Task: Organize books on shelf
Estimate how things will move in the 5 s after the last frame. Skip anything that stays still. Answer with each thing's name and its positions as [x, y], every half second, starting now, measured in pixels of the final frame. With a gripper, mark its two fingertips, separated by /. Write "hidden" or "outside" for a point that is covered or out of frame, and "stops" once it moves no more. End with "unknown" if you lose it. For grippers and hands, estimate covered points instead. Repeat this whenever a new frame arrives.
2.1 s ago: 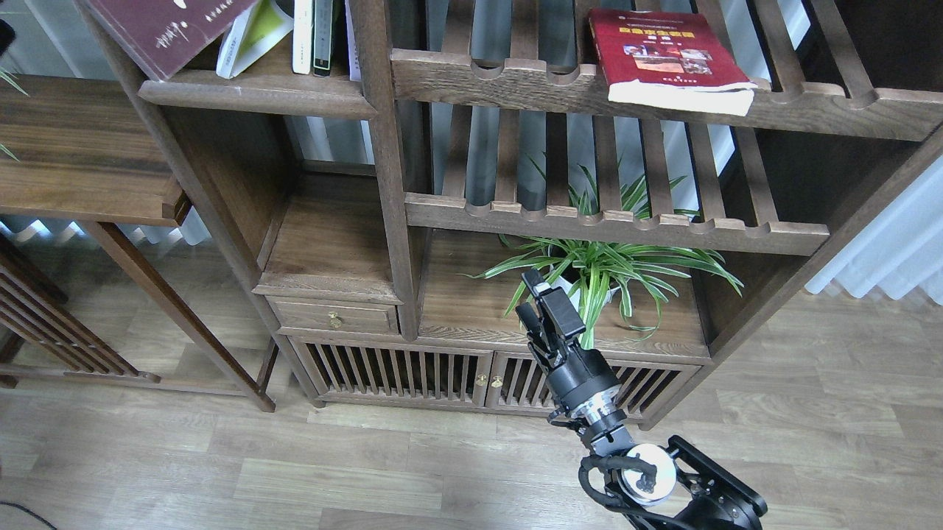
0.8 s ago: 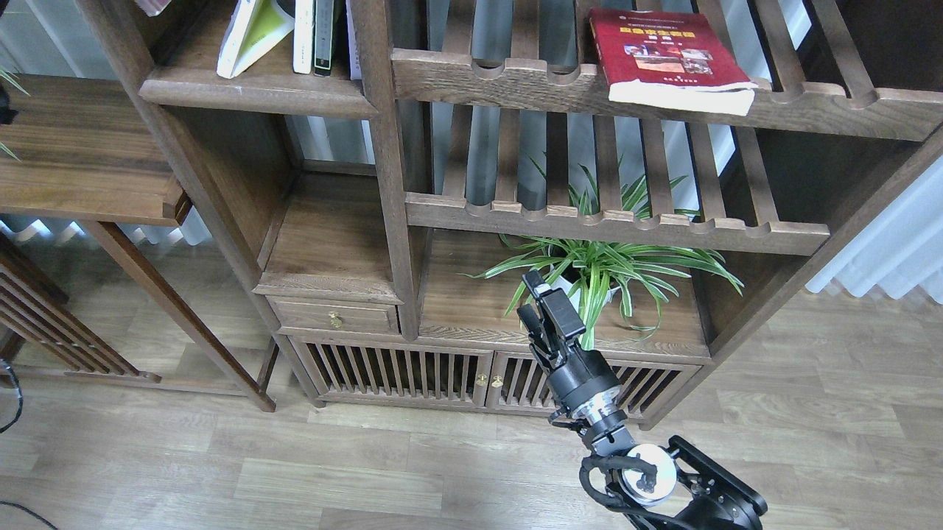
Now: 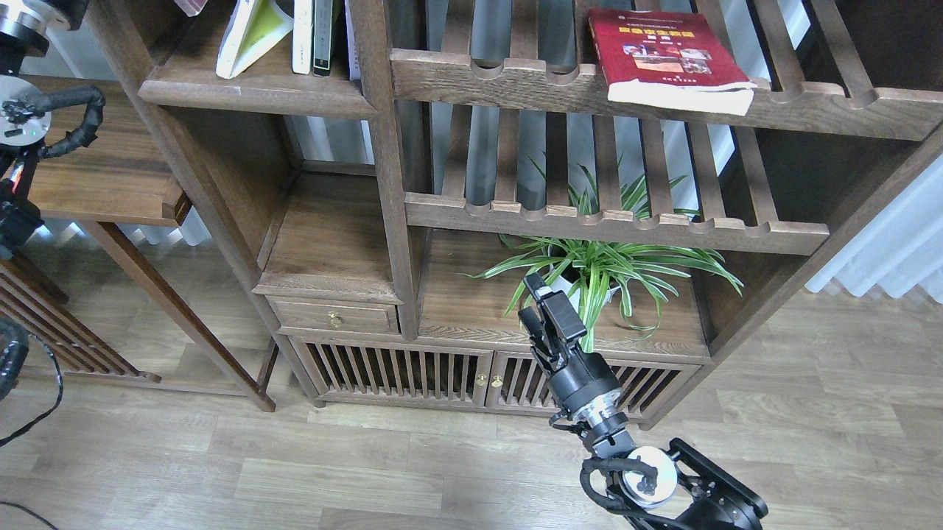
maroon book: [190, 3] [211, 11] [223, 14] [227, 19] [225, 25] [218, 26] [214, 26] [209, 26] [202, 26] stops
robot's left gripper: outside outside outside outside outside outside outside outside outside [299, 29]/[363, 76] [375, 81]/[425, 131]
robot's right gripper: [553, 281]/[498, 305] [554, 282]/[499, 305] [550, 288]/[496, 311] [553, 297]/[498, 320] [552, 295]/[498, 319] [551, 292]/[497, 315] [558, 295]/[504, 318] [547, 255]/[489, 278] [576, 208]/[510, 225] [654, 104]/[579, 112] [689, 88]/[614, 91]

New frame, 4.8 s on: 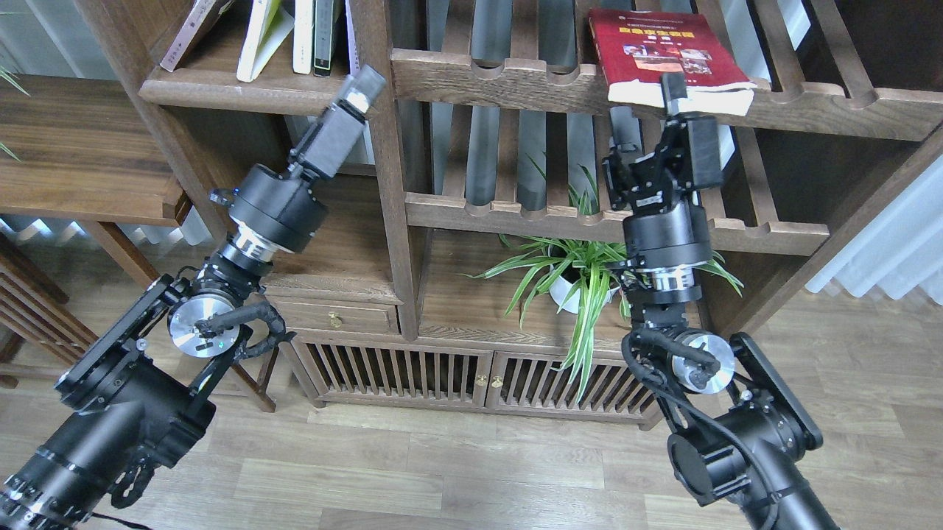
red book with yellow title: [669, 60] [669, 60] [669, 60] [669, 60] [669, 60] [669, 60] [686, 46] [686, 54] [628, 88] [569, 123] [535, 160]
robot's left gripper: [364, 67]/[416, 117] [376, 80]/[426, 131] [373, 78]/[424, 130] [369, 70]/[422, 124] [370, 79]/[424, 133] [369, 88]/[421, 142] [372, 97]/[423, 150] [361, 94]/[415, 145] [374, 143]/[427, 188] [377, 158]/[433, 201] [359, 165]/[416, 201]
robot's right gripper: [690, 83]/[612, 86] [690, 93]/[616, 101] [713, 75]/[639, 85] [692, 78]/[622, 91] [685, 57]/[632, 66] [672, 57]/[644, 61] [677, 53]/[673, 53] [689, 64]/[685, 64] [620, 107]/[616, 108] [554, 159]/[551, 160] [503, 199]/[500, 200]

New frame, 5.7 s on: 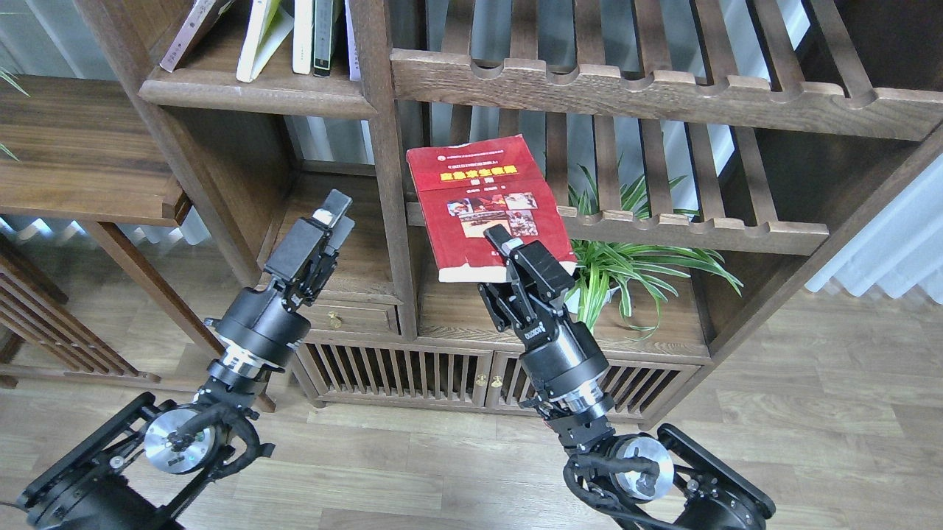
red book with yellow title: [489, 209] [474, 243] [442, 272] [423, 292] [405, 314] [403, 320] [403, 319] [377, 294] [351, 270] [275, 179] [202, 77]
robot's left gripper: [333, 190]/[387, 225] [322, 221]/[372, 248] [354, 247]/[391, 275] [352, 282]/[381, 310] [362, 290]/[388, 315] [389, 305]/[406, 323] [405, 306]/[407, 308] [404, 309]/[406, 311] [372, 298]/[372, 299] [266, 201]/[266, 201] [127, 33]/[128, 33]
robot's right gripper: [485, 226]/[481, 227] [458, 271]/[454, 273] [436, 293]/[433, 295] [420, 308]/[417, 310] [400, 335]/[397, 338] [395, 343]/[391, 346] [400, 346]/[389, 355] [426, 326]/[383, 363] [465, 297]/[416, 332] [480, 288]/[429, 320] [477, 293]/[427, 326]

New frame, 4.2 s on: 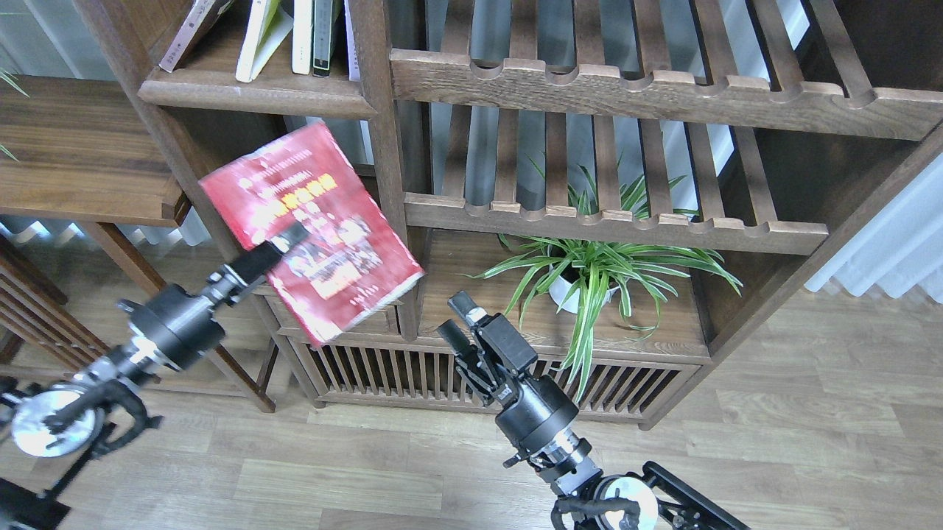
red book with yellow title: [312, 231] [239, 129] [166, 27] [134, 2] hidden hidden hidden hidden hidden hidden [187, 3]
robot's left gripper: [324, 240]/[324, 240] [205, 142]/[205, 142] outside outside outside outside outside outside outside outside outside
robot's right gripper: [470, 292]/[419, 326] [478, 292]/[428, 325] [475, 293]/[425, 327] [475, 291]/[425, 324] [463, 281]/[410, 317] [452, 280]/[399, 319] [445, 277]/[391, 317] [445, 277]/[391, 317] [445, 290]/[392, 329] [442, 294]/[389, 334] [440, 297]/[387, 337]

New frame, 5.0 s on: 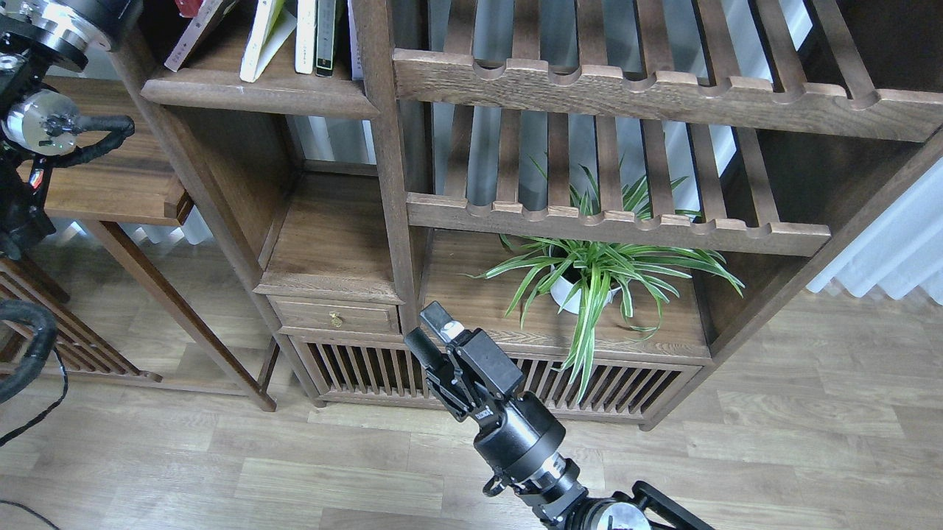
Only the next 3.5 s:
red book with yellow title: [187, 3] [191, 4] [189, 10] [173, 26] stops
robot's left gripper: outside outside outside outside outside outside outside/[338, 18] unknown
robot's right gripper: [440, 297]/[387, 337] [441, 299]/[388, 340] [441, 302]/[388, 342] [441, 301]/[389, 342] [450, 295]/[397, 334] [460, 278]/[405, 315] [456, 269]/[399, 308] unknown

